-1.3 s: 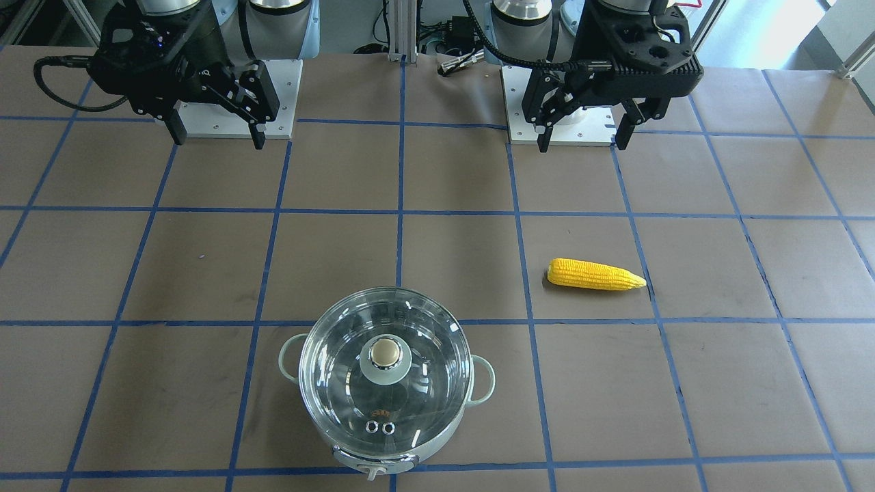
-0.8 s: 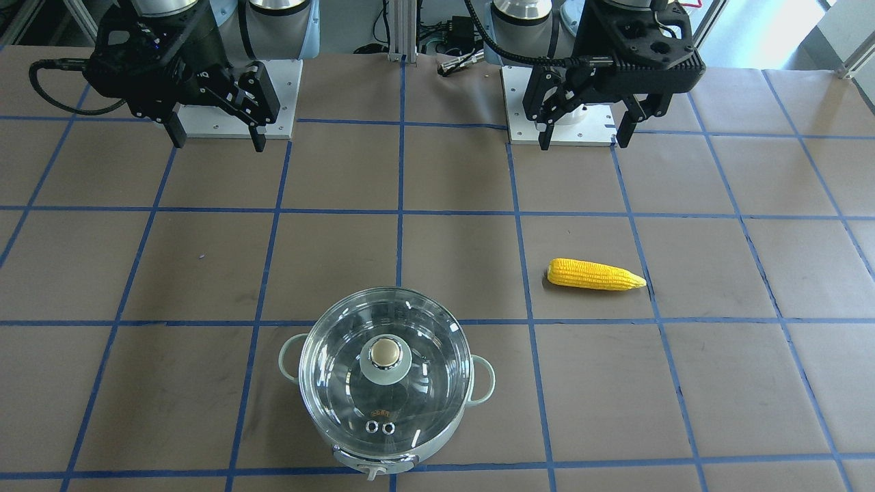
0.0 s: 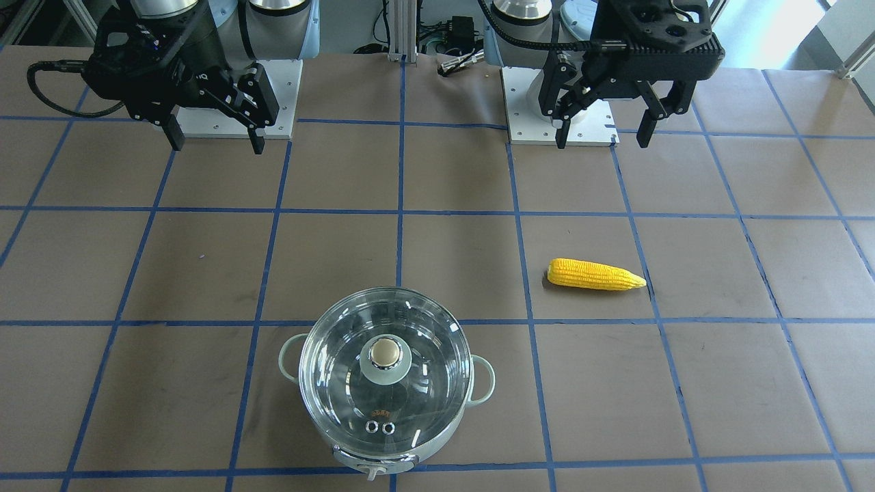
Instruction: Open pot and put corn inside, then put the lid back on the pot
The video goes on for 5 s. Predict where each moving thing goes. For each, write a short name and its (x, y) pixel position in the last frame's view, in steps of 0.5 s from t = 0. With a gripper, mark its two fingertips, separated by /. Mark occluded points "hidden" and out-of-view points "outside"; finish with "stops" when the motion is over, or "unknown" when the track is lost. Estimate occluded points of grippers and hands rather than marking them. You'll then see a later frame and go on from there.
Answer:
glass pot lid with knob: (386, 372) (386, 372) (386, 372) (386, 372) (386, 372) (386, 372) (386, 372) (386, 372) (386, 372) (385, 371) (361, 334)
robot's left gripper: (637, 144)/(563, 146) (655, 158)/(589, 174) (635, 165)/(593, 200) (636, 167)/(618, 212) (628, 199)/(625, 246) (613, 221)/(614, 267) (603, 232)/(602, 276) (591, 236)/(592, 280) (585, 240)/(587, 284) (595, 247)/(599, 290) (593, 256)/(597, 299)
robot's right gripper: (259, 155)/(185, 150) (258, 156)/(184, 151) (258, 156)/(185, 153) (257, 158)/(182, 155) (259, 210)/(181, 206) (356, 337)/(285, 330) (410, 366)/(344, 361) (411, 367)/(352, 363) (405, 369)/(360, 365) (399, 370)/(365, 367) (397, 359)/(360, 356)

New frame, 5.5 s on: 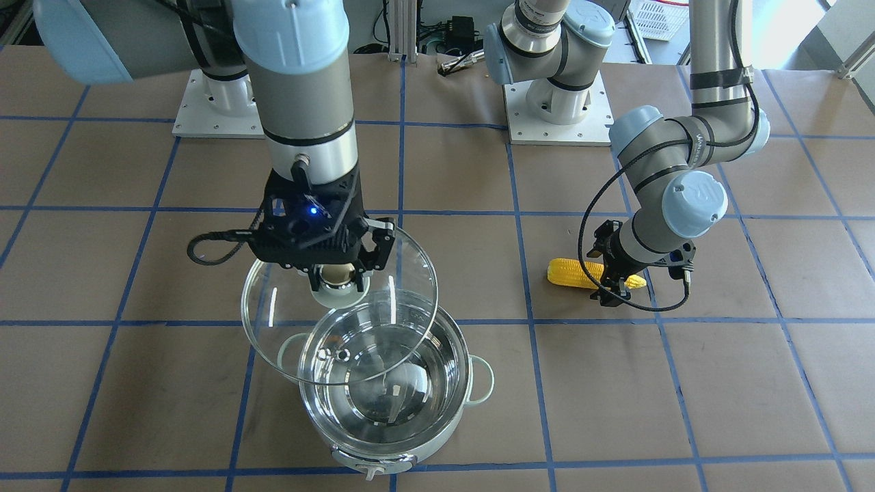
glass pot lid with knob: (339, 299) (278, 219) (256, 199) (247, 195) (245, 195) (243, 194) (241, 192) (236, 189) (228, 187) stops
yellow corn cob: (595, 275) (596, 276) (614, 270) (611, 270) (558, 283) (504, 297) (462, 312) (434, 335) (408, 358) (396, 368) (390, 373)
robot's left gripper: (591, 257)/(595, 297) (591, 268)/(592, 289) (598, 265)/(599, 279) (629, 260)/(632, 276) (588, 276)/(595, 293) (508, 288)/(516, 306) (456, 307)/(461, 325) (428, 328)/(432, 347) (404, 355)/(406, 374) (389, 368)/(390, 387) (387, 367)/(387, 386)
robot's right gripper: (359, 292)/(320, 291) (288, 203)/(249, 200) (271, 188)/(231, 186) (264, 186)/(224, 184) (261, 186)/(222, 183) (260, 186)/(220, 183) (259, 184)/(219, 181) (255, 179)/(215, 176) (244, 176)/(204, 173) stops

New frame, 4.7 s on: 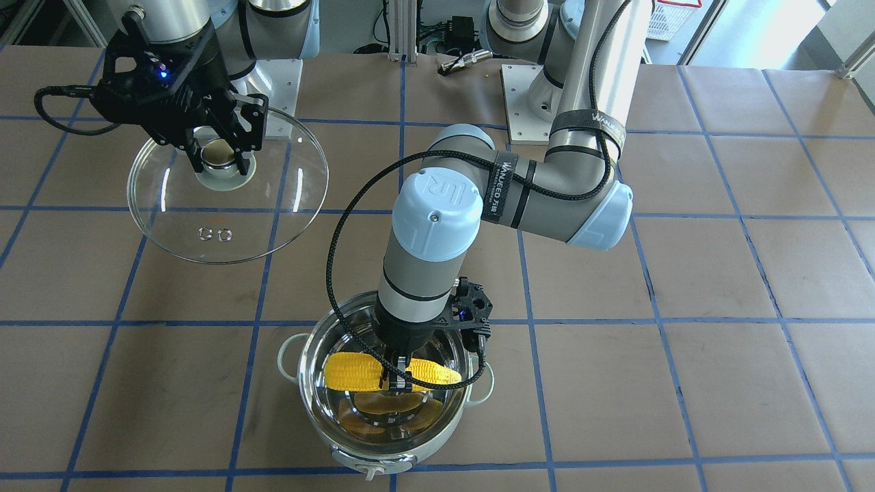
glass pot lid with knob: (228, 184) (228, 184) (228, 184) (229, 186) (231, 189) (232, 191) (263, 240) (297, 294) (332, 327) (368, 359) (379, 367)
robot's left gripper: (388, 368)/(389, 387) (386, 368)/(387, 387) (385, 369)/(387, 388) (387, 360)/(390, 393) (385, 353)/(390, 398) (396, 344)/(390, 385) (470, 316)/(450, 352) (600, 259)/(563, 286) (654, 173)/(583, 190) (654, 149)/(577, 154) (646, 158)/(565, 150)
robot's right gripper: (245, 174)/(205, 171) (245, 174)/(205, 171) (245, 174)/(205, 171) (248, 175)/(208, 172) (246, 176)/(206, 173) (248, 180)/(208, 177) (250, 207)/(209, 204) (305, 281)/(266, 277) (388, 348)/(351, 344) (392, 364)/(357, 359) (394, 365)/(359, 360)

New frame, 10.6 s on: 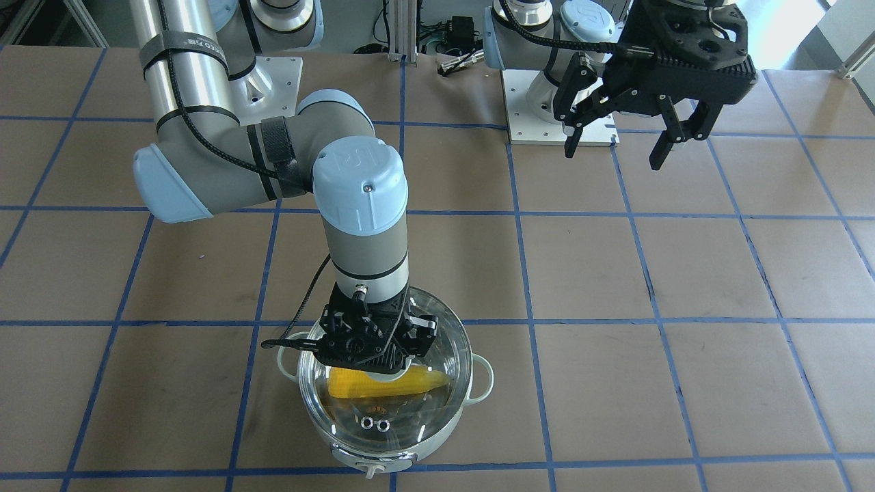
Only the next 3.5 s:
robot's right gripper: (400, 368)/(366, 363) (400, 369)/(365, 364) (400, 370)/(366, 365) (397, 370)/(363, 365) (397, 368)/(362, 362) (398, 322)/(331, 315) (319, 222)/(249, 214) (267, 150)/(196, 142)

